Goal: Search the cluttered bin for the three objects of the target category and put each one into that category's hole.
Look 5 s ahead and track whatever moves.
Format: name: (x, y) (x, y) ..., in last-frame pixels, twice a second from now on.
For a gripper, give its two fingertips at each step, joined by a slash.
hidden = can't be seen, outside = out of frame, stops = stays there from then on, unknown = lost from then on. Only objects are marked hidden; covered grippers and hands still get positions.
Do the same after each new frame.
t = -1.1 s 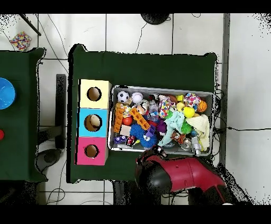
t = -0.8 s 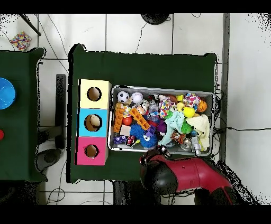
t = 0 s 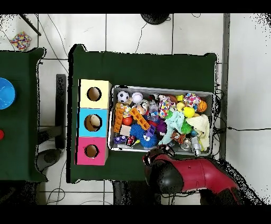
gripper: (153, 151)/(161, 146) (153, 151)/(160, 146) (152, 159)/(160, 154) (152, 165)/(159, 159) (151, 160)/(157, 154) (142, 154)/(150, 149) (141, 174)/(148, 168) (149, 165)/(155, 158) (146, 141)/(153, 135) (142, 150)/(149, 145) (146, 154)/(153, 148)

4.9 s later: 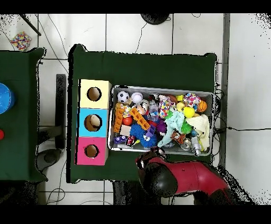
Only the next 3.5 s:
gripper: (146, 154)/(153, 148) (150, 159)/(158, 155) (155, 167)/(164, 164) (157, 167)/(165, 165) (158, 164)/(167, 163) (160, 155)/(169, 154) (160, 143)/(168, 140) (164, 135)/(172, 132)

